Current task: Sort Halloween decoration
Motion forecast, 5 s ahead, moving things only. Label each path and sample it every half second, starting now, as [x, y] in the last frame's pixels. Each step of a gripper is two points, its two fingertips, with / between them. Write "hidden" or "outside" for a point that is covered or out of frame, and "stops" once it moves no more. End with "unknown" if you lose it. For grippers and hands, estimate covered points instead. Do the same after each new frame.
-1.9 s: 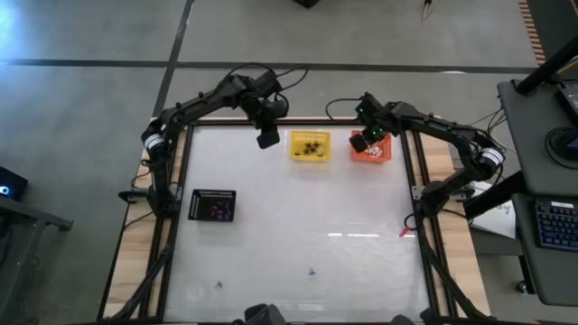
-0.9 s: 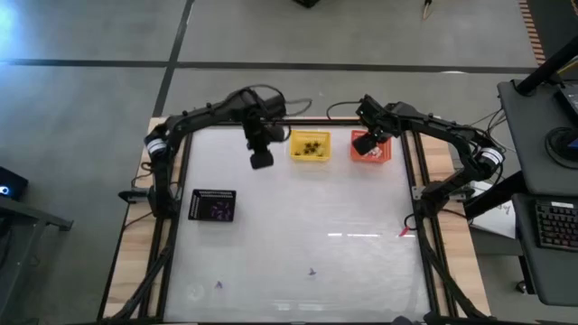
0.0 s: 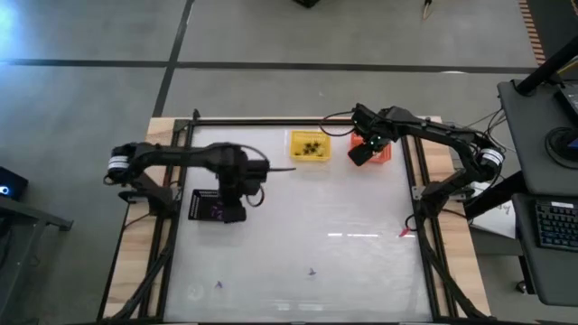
robot's left gripper: [231, 208]/[232, 213] [226, 240]/[227, 245] [217, 264]/[220, 268] [216, 282]/[219, 287] [215, 284]/[218, 289] [217, 286]/[218, 286] [224, 289]/[224, 289] [219, 247]/[219, 247] [206, 210]/[206, 210] [213, 211]/[213, 211] [216, 208]/[219, 211]
robot's right gripper: [365, 154]/[371, 150] [357, 159]/[363, 154] [350, 182]/[356, 176] [349, 191]/[355, 185] [349, 194]/[355, 188] [349, 194]/[354, 188] [349, 193]/[354, 187] [347, 200]/[352, 194] [344, 201]/[349, 195] [344, 202]/[349, 195] [341, 209]/[346, 202]

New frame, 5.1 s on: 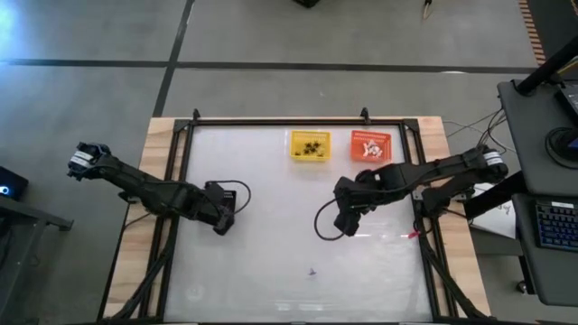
purple toy spider: [312, 272] [312, 272] [312, 272] [312, 272] [312, 272] [312, 272] [312, 272] [310, 269] [292, 259] [274, 229] [256, 194]
robot's left gripper: [216, 208]/[220, 212] [222, 210]/[226, 214] [229, 212]/[232, 216] [230, 213]/[234, 217] [230, 213]/[234, 217] [231, 215]/[235, 218] [231, 215]/[235, 218] [231, 215]/[235, 218] [231, 214]/[235, 217] [227, 198]/[231, 201] [226, 182]/[230, 184]
robot's right gripper: [342, 214]/[346, 207] [330, 248]/[331, 239] [322, 273]/[322, 264] [314, 278]/[314, 269] [313, 279]/[312, 270] [315, 277]/[314, 269] [313, 273]/[314, 267] [314, 270]/[314, 270] [300, 264]/[300, 264] [269, 230]/[269, 230] [257, 198]/[257, 198]

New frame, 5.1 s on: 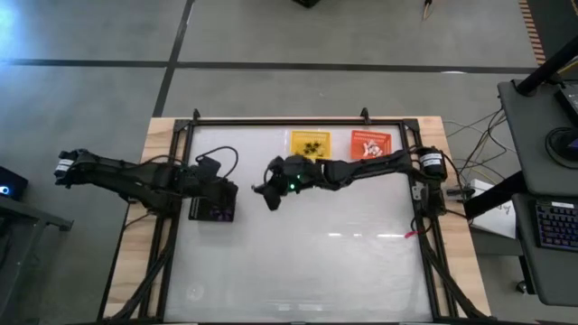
purple toy spider: [253, 187] [251, 167] [245, 164] [242, 172] [238, 180] [234, 190] [256, 213] [291, 218] stops
robot's left gripper: [228, 181]/[232, 183] [221, 165]/[225, 167] [221, 162]/[225, 164] [221, 162]/[225, 164] [227, 166]/[230, 169] [229, 174]/[231, 176] [227, 178]/[229, 181] stops
robot's right gripper: [255, 191]/[255, 191] [253, 170]/[253, 170] [247, 161]/[247, 161] [242, 177]/[242, 177] [242, 182]/[242, 182] [235, 185]/[235, 185] [235, 187]/[235, 187] [258, 192]/[259, 192] [289, 202]/[289, 202] [292, 222]/[292, 222] [292, 219]/[292, 219]

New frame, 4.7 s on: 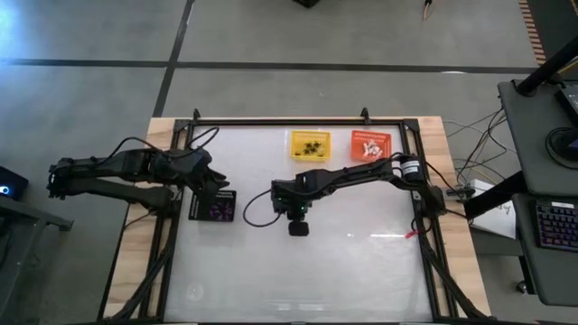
robot's left gripper: [226, 178]/[229, 183] [226, 178]/[229, 183] [231, 179]/[235, 184] [253, 186]/[257, 192] [272, 196]/[274, 202] [283, 204]/[285, 210] [290, 212]/[291, 218] [290, 212]/[291, 218] [292, 214]/[294, 220] [293, 215]/[294, 219] [285, 219]/[285, 219]
robot's right gripper: [289, 218]/[289, 218] [292, 216]/[292, 216] [305, 209]/[305, 205] [320, 197]/[321, 191] [330, 165]/[333, 160] [329, 167]/[332, 161] stops

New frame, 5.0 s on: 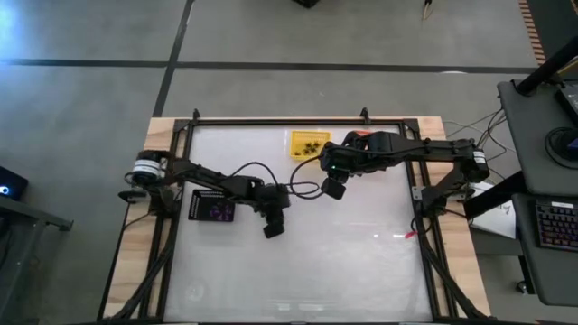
robot's left gripper: [285, 219]/[285, 219] [253, 204]/[253, 204] [227, 204]/[227, 204] [219, 205]/[220, 207] [219, 197]/[222, 202] [221, 168]/[224, 173] [206, 149]/[208, 155] [200, 147]/[201, 153] [206, 152]/[207, 157] stops
robot's right gripper: [331, 170]/[334, 165] [330, 170]/[333, 165] [331, 166]/[333, 161] [331, 160]/[334, 155] [334, 159]/[336, 154] [351, 148]/[354, 144] [400, 141]/[401, 138] [401, 158]/[401, 154] [379, 168]/[379, 164] [368, 176]/[369, 173] [363, 183]/[364, 179]

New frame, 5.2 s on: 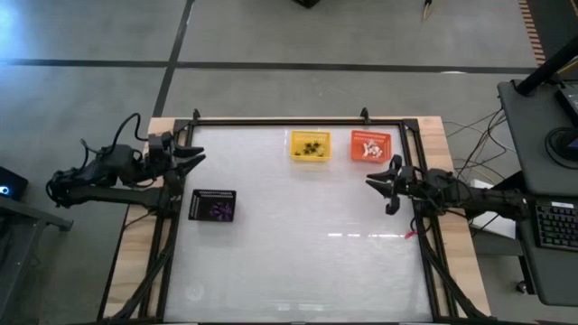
robot's left gripper: [205, 150]/[207, 155] [205, 150]/[207, 156] [211, 150]/[213, 156] [223, 156]/[224, 161] [231, 168]/[232, 173] [229, 179]/[228, 185] [228, 188]/[227, 194] [229, 192]/[229, 199] stops

